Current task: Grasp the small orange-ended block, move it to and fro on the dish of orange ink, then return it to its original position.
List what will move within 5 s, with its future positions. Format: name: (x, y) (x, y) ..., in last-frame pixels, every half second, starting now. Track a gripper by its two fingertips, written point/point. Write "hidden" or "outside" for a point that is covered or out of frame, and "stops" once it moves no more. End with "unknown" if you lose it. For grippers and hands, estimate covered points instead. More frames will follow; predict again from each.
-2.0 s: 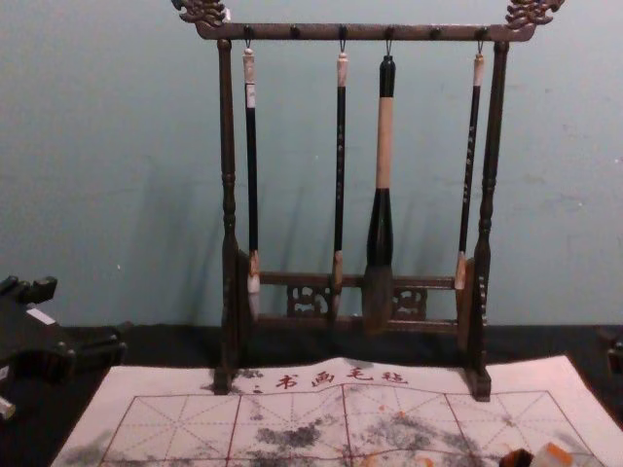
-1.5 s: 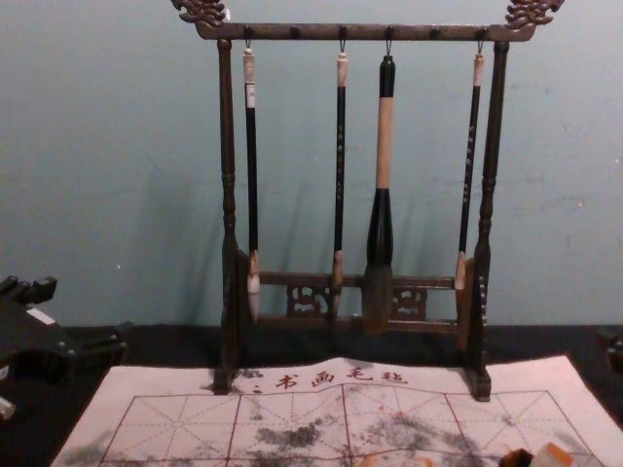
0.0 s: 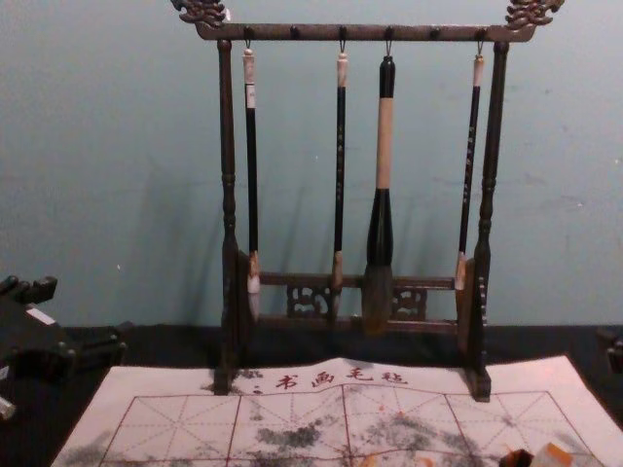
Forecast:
robot's right gripper: (606, 335)/outside (611, 309)/outside outside outside outside/(613, 416) outside/(594, 423) outside/(590, 422) outside/(586, 421) outside/(587, 421) outside/(582, 426) outside/(574, 440)

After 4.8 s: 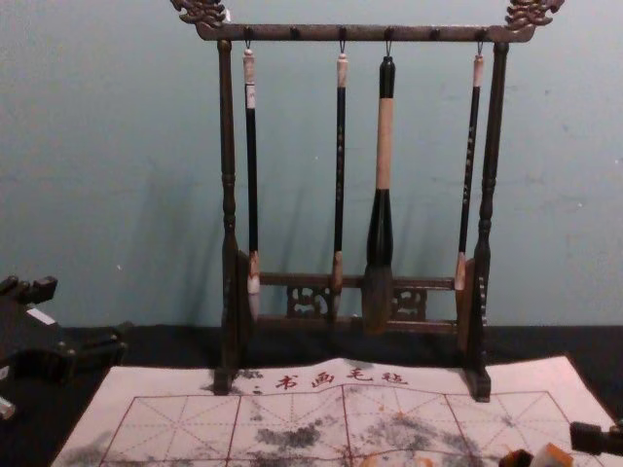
orange-ended block with white tape: (548, 463) (546, 463) (544, 463) (541, 461) (541, 450) (544, 439) (552, 402) (523, 381) (461, 401) (419, 426) (395, 443)
robot's right gripper: outside/(576, 434) (570, 459)/(575, 451) (572, 458)/(575, 452) (572, 449)/(575, 443) (575, 424)/(578, 419) (581, 410)/(584, 406) (600, 376)/(603, 371) (569, 338)/(572, 334) (492, 360)/(495, 355) (435, 415)/(437, 408) (401, 446)/(403, 439)

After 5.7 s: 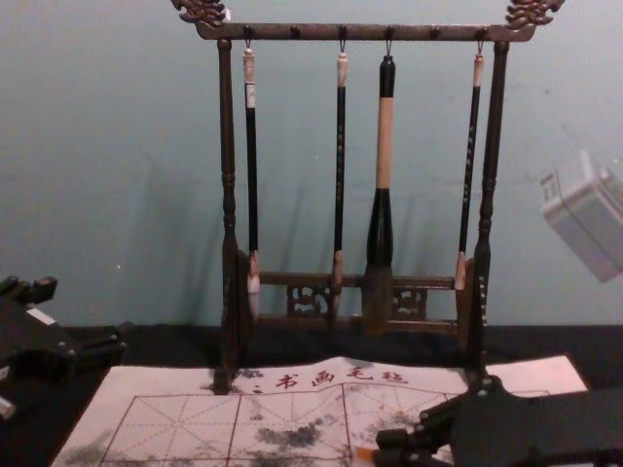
orange-ended block with white tape: (360, 465) (363, 462) (382, 456) (397, 463) (381, 465) (367, 465) (367, 464) (367, 465) (367, 465) (358, 465) (365, 460)
robot's right gripper: (381, 455)/(383, 447) (381, 438)/(383, 431) (402, 418)/(404, 411) (423, 442)/(424, 435) (401, 453)/(403, 446) (383, 449)/(384, 442) (393, 428)/(395, 421) (411, 439)/(413, 432) (399, 464)/(401, 456) (374, 453)/(376, 445) (383, 425)/(385, 418)

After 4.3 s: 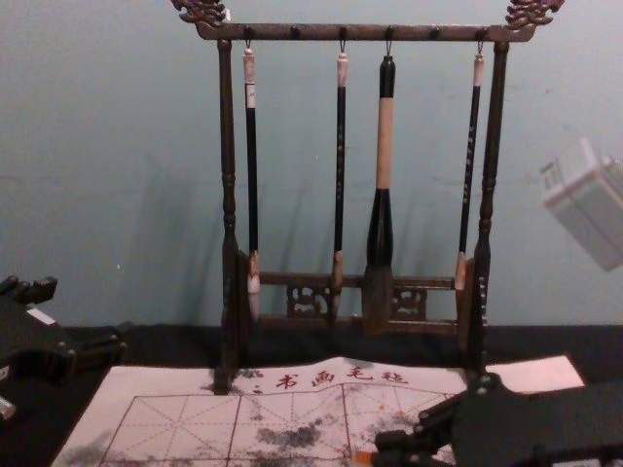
orange-ended block with white tape: (359, 465) (355, 463) (381, 455) (383, 462) (381, 465) (373, 465) (383, 462) (400, 460) (426, 432) (497, 396) (554, 396)
robot's right gripper: (380, 457)/(382, 450) (376, 437)/(378, 431) (399, 421)/(401, 415) (416, 441)/(417, 434) (396, 455)/(397, 448) (386, 447)/(388, 440) (402, 430)/(404, 423) (420, 429)/(422, 422) (438, 402)/(440, 395) (524, 349)/(526, 344) (595, 354)/(598, 349)

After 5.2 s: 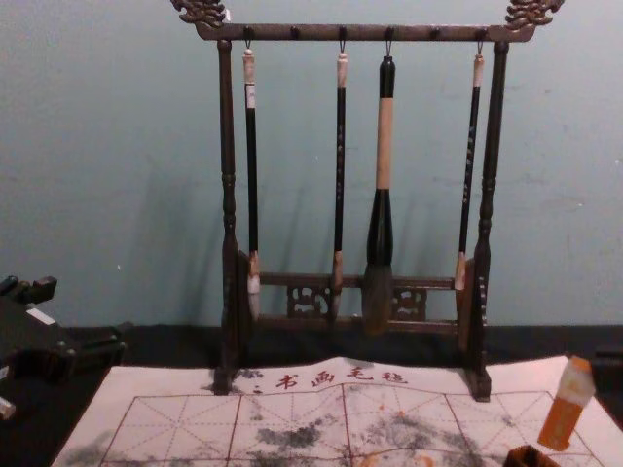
orange-ended block with white tape: (567, 404) (566, 434) (557, 444) (548, 455) (540, 463) (538, 463) (539, 463) (545, 462) stops
robot's right gripper: (599, 366)/(602, 361) (596, 395)/(598, 390) (585, 408)/(587, 403) (571, 421)/(574, 416) (564, 441)/(566, 436) (563, 442)/(565, 437) (563, 442)/(566, 437) (553, 452)/(564, 427) outside/(570, 413) (539, 459)/(574, 393) (569, 324)/outside

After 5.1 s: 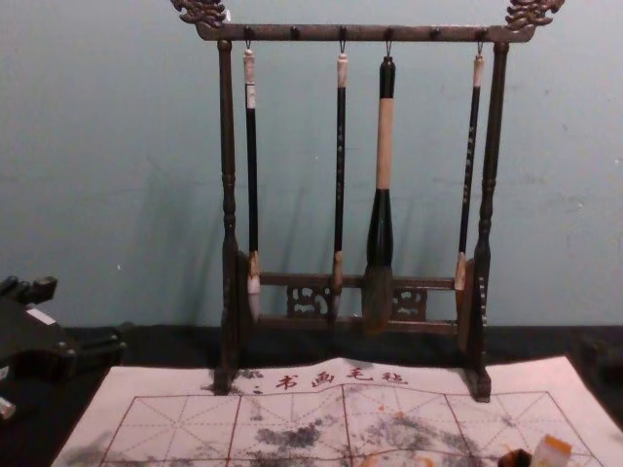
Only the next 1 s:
robot's right gripper: (590, 344)/outside outside outside

